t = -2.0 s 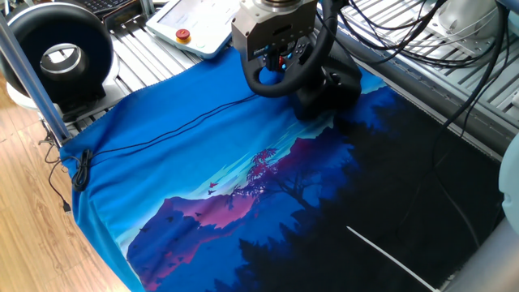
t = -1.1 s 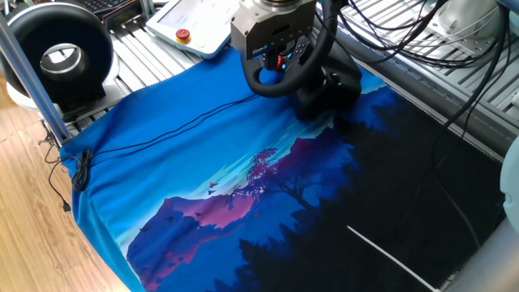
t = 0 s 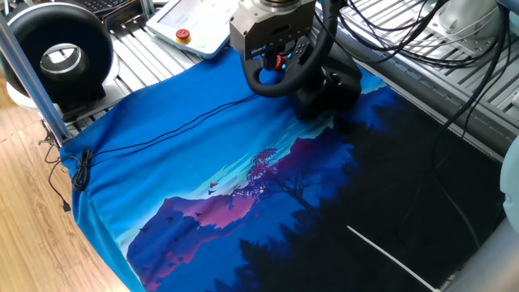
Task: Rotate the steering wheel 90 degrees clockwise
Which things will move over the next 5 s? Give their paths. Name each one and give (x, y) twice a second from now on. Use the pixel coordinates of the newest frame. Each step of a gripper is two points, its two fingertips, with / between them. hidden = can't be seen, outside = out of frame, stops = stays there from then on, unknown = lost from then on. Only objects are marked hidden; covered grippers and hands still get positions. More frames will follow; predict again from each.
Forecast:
robot gripper: (268, 69)/(274, 67) (268, 69)/(274, 67) (268, 69)/(274, 67) (268, 69)/(274, 67) (268, 69)/(274, 67) (268, 69)/(274, 67) (269, 69)/(274, 67) (269, 69)/(275, 67) (276, 68)/(281, 66) (284, 65)/(289, 62) (288, 60)/(292, 57)

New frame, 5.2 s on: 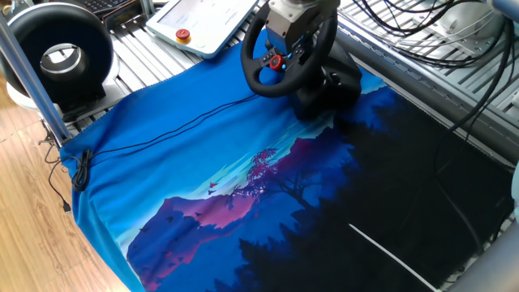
robot gripper: (289, 58)/(294, 55) (287, 59)/(291, 56) (285, 63)/(289, 60) (286, 67)/(290, 64) (287, 70)/(291, 67) (286, 70)/(290, 67) (293, 68)/(297, 64) (301, 66)/(305, 63) (306, 65)/(310, 62) (310, 59)/(314, 56) (314, 55)/(318, 51)

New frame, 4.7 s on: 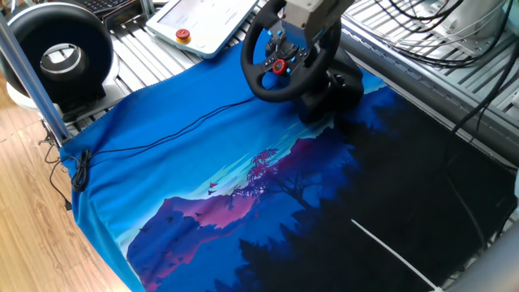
robot gripper: (313, 56)/(317, 53) (315, 54)/(319, 51) (316, 52)/(320, 48) (312, 54)/(316, 50) (300, 59)/(304, 56) (301, 53)/(305, 50) (309, 48)/(313, 45) (315, 48)/(319, 45) (315, 51)/(319, 48) (309, 57)/(313, 54) (306, 60)/(310, 56)

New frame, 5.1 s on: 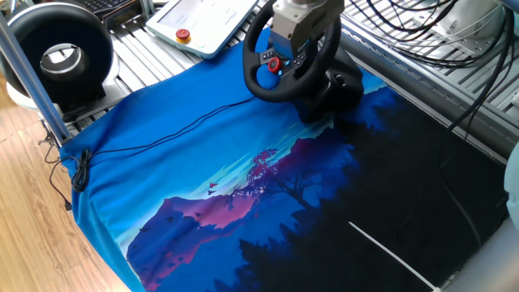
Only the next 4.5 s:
robot gripper: (305, 60)/(309, 57) (309, 57)/(313, 54) (313, 55)/(317, 52) (312, 58)/(316, 54) (312, 60)/(316, 57) (314, 57)/(318, 54) (316, 55)/(320, 52) (317, 53)/(321, 49) (315, 52)/(319, 49) (312, 51)/(316, 48)

